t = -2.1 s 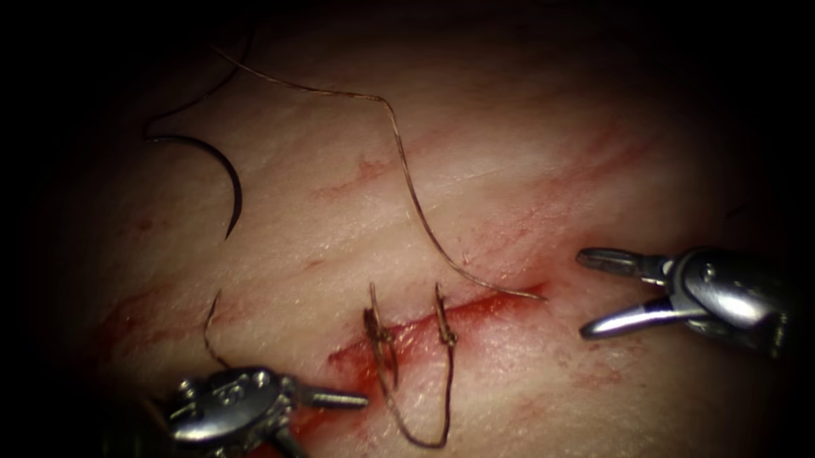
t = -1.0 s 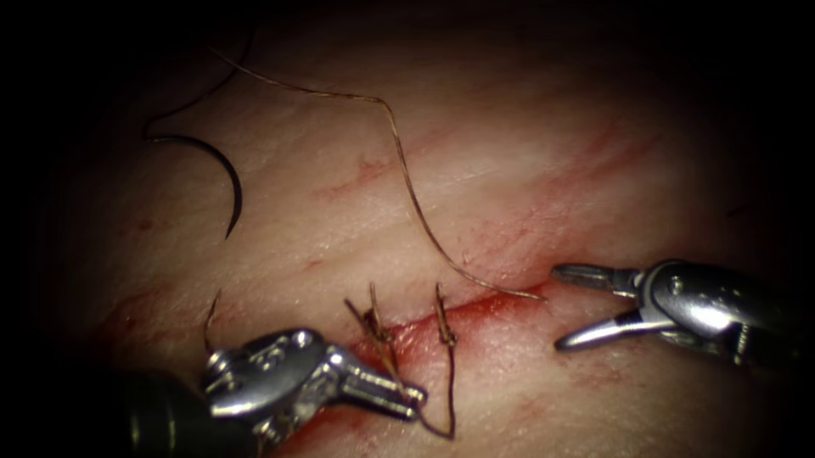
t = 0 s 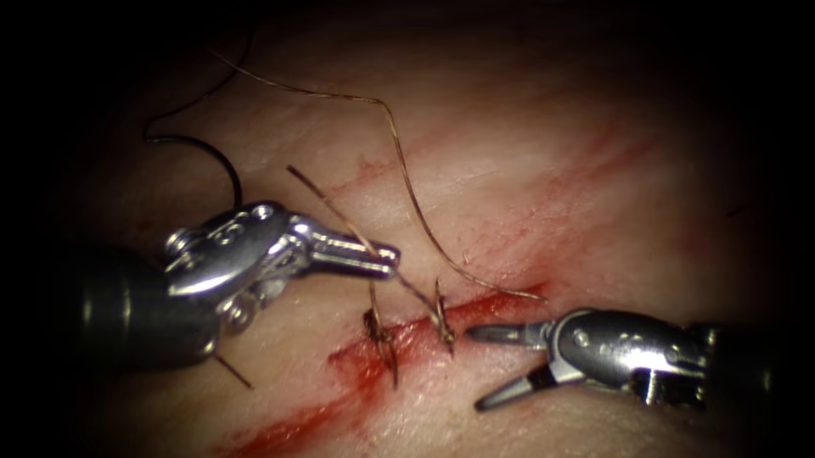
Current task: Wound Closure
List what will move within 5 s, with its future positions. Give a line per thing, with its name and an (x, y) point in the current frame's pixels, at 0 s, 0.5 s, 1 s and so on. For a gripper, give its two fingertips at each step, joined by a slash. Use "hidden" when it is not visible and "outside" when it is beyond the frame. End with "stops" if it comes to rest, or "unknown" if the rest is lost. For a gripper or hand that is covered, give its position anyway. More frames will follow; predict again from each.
short brown suture tail: (369, 248) (355, 234) (362, 238) (365, 238) (370, 232) (368, 232) (323, 235) (188, 248) (117, 310) (169, 379) (169, 379)
left gripper: (399, 256)/(393, 272) (379, 238)/(376, 256) (387, 239)/(383, 257) (391, 239)/(387, 257) (400, 235)/(395, 254) (401, 241)/(396, 260) (356, 247)/(352, 265) (211, 253)/(208, 269) (104, 247)/(104, 292) (131, 214)/(134, 309) (178, 168)/(199, 247)
right gripper: (467, 333)/(476, 407) (428, 316)/(432, 380) (402, 309)/(410, 377) (374, 308)/(382, 377) (359, 311)/(368, 379) (349, 322)/(355, 364) (363, 314)/(363, 357) (460, 280)/(457, 355) (576, 265)/(574, 340) (590, 269)/(588, 341) (582, 274)/(579, 347)

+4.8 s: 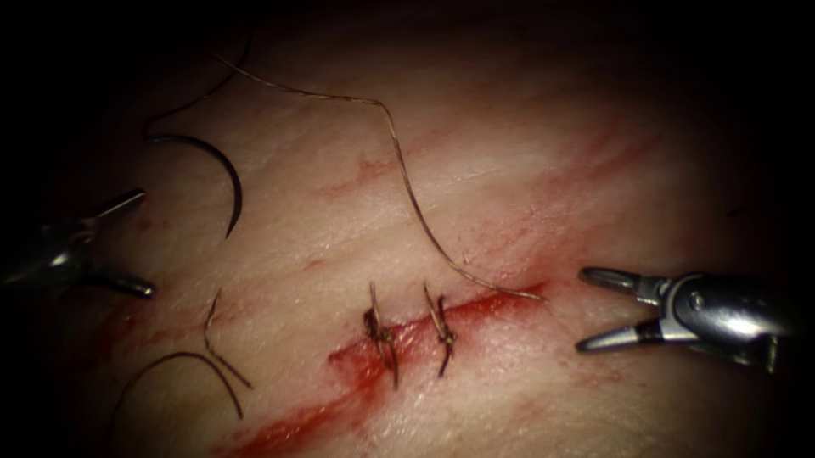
curved suture needle: (214, 169) (214, 169) (214, 169) (214, 169) (214, 169) (246, 153) (213, 155) (286, 155) (360, 154) (415, 155) (421, 162)
long brown suture thread: (350, 114) (350, 114) (350, 114) (350, 114) (350, 114) (378, 125) (278, 209) (343, 193) (409, 177) (484, 176) (504, 181)
left gripper: (145, 193)/(153, 293) (227, 130)/(267, 178) (224, 155)/(266, 193) (222, 180)/(264, 207) (224, 186)/(269, 205) (261, 195)/(270, 200) (229, 205)/(238, 210) (305, 208)/(316, 217) (381, 212)/(393, 224) (436, 215)/(447, 229) (439, 217)/(451, 235)
right gripper: (579, 274)/(577, 346) (586, 274)/(582, 349) (586, 276)/(583, 356) (587, 278)/(584, 362) (579, 281)/(577, 368) (579, 284)/(578, 369) (572, 285)/(568, 373) (547, 225)/(528, 305) (522, 166)/(488, 237) (456, 129)/(406, 192) (428, 107)/(375, 163)

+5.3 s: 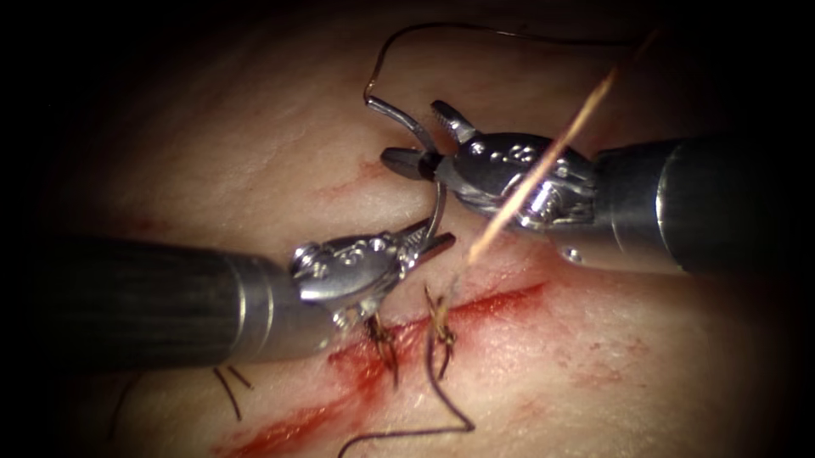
curved suture needle: (424, 165) (429, 167) (428, 165) (499, 208) (547, 241) (533, 242) (507, 236) (481, 230) stops
long brown suture thread: (525, 188) (563, 206) (607, 242) (598, 266) (592, 266) (579, 261) (562, 256) (545, 252) (548, 258) stops
left gripper: (441, 219)/(453, 238) (443, 218)/(456, 238) (424, 200)/(453, 225) (379, 168)/(434, 253) (378, 188)/(410, 289) (411, 237)/(430, 315) (450, 290)/(462, 338) (488, 343)/(493, 362) (495, 354)/(499, 366) stops
right gripper: (434, 103)/(382, 156) (430, 97)/(379, 150) (421, 102)/(390, 129) (473, 126)/(458, 154) (500, 149)/(499, 183) (480, 161)/(484, 196) (451, 172)/(457, 205) (422, 182)/(429, 214) (430, 191)/(438, 221) stops

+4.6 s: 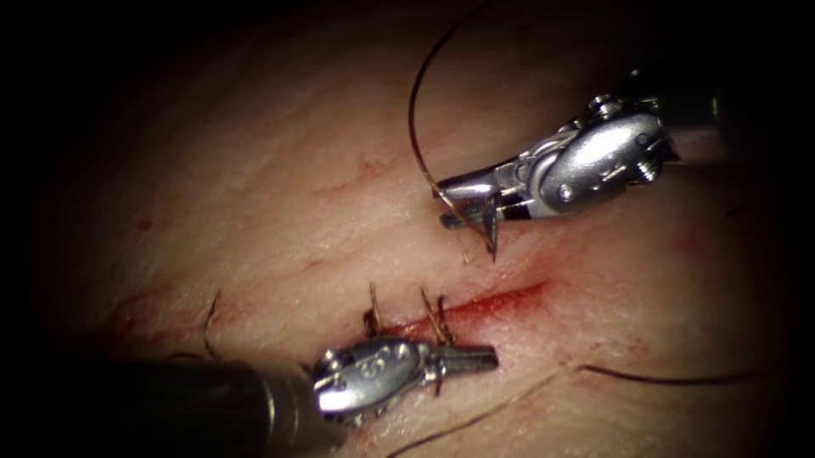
curved suture needle: (492, 225) (485, 229) (481, 240) (483, 280) (485, 320) (490, 342) (502, 334) (510, 320) (494, 303) (506, 288) (490, 318)
long brown suture thread: (553, 262) (551, 263) (548, 254) (543, 207) (539, 160) (542, 136) (539, 151) (524, 171) (527, 226) (550, 252) (481, 167)
left gripper: (493, 350)/(497, 364) (491, 348)/(495, 362) (490, 347)/(493, 361) (490, 347)/(493, 361) (490, 346)/(493, 360) (492, 347)/(494, 361) (491, 348)/(494, 361) (488, 347)/(490, 360) (488, 345)/(490, 358) (486, 342)/(489, 356) (471, 347)/(470, 356)
right gripper: (432, 190)/(441, 220) (427, 194)/(435, 224) (424, 206)/(431, 235) (426, 248)/(434, 274) (428, 290)/(436, 313) (434, 314)/(442, 335) (447, 305)/(455, 328) (453, 287)/(462, 316) (441, 265)/(446, 309) (458, 246)/(460, 294) (436, 288)/(443, 314)

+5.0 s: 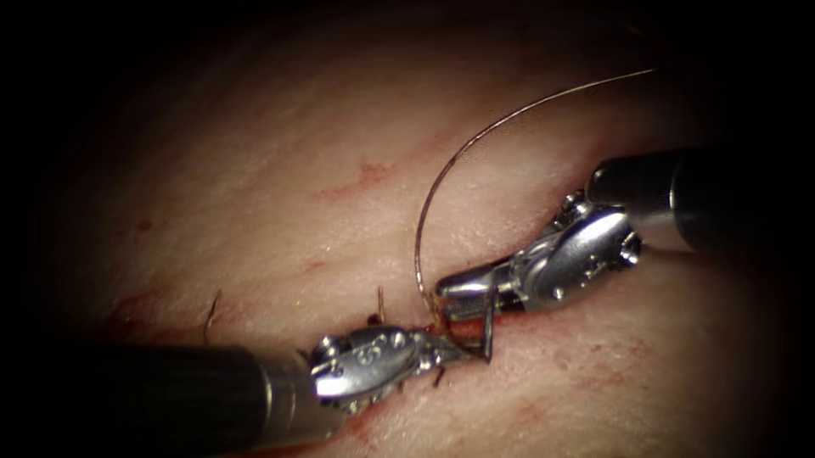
curved suture needle: (490, 318) (491, 350) (507, 352) (530, 326) (530, 327) (520, 340) (496, 369) (513, 356) (559, 314) (604, 273) (587, 279)
long brown suture thread: (481, 167) (521, 184) (548, 189) (552, 182) (552, 183) (549, 185) (542, 192) (559, 216) (591, 253) (623, 289) (613, 289)
left gripper: (471, 347)/(470, 356) (455, 341)/(455, 351) (450, 337)/(450, 347) (451, 326)/(455, 345) (424, 299)/(440, 356) (395, 293)/(419, 382) (395, 314)/(420, 396) (407, 306)/(431, 384) (426, 280)/(449, 355) (446, 255)/(466, 325) (468, 234)/(492, 312)
right gripper: (436, 288)/(443, 314) (436, 319)/(445, 344) (453, 314)/(459, 346) (478, 280)/(479, 324) (477, 282)/(479, 325) (466, 298)/(471, 337) (440, 332)/(453, 362) (464, 320)/(478, 347) (523, 276)/(532, 306) (582, 231)/(585, 265) (565, 236)/(566, 271)

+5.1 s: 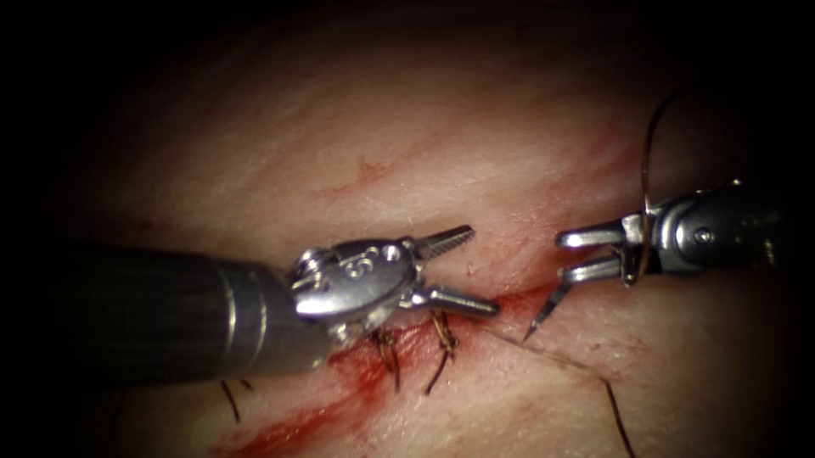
curved suture needle: (581, 282) (542, 258) (536, 279) (535, 286) (533, 285) (509, 263) (497, 254) (498, 256) (500, 259) stops
long brown suture thread: (609, 288) (577, 261) (574, 268) (576, 276) (569, 263) (549, 241) (540, 235) (539, 237) (541, 240) stops
left gripper: (472, 230)/(498, 310) (509, 242)/(539, 327) (517, 233)/(539, 316) (537, 264)/(547, 301) (540, 281)/(547, 300) (522, 263)/(529, 279) (514, 253)/(520, 268) (514, 255)/(521, 270) (516, 258)/(523, 274) stops
right gripper: (558, 239)/(559, 275) (518, 210)/(523, 249) (512, 234)/(517, 272) (507, 246)/(514, 285) (525, 228)/(532, 303) (556, 191)/(553, 291) (535, 148)/(518, 240) (505, 150)/(485, 239) (489, 172)/(474, 258) (484, 175)/(474, 258) (485, 164)/(478, 248)

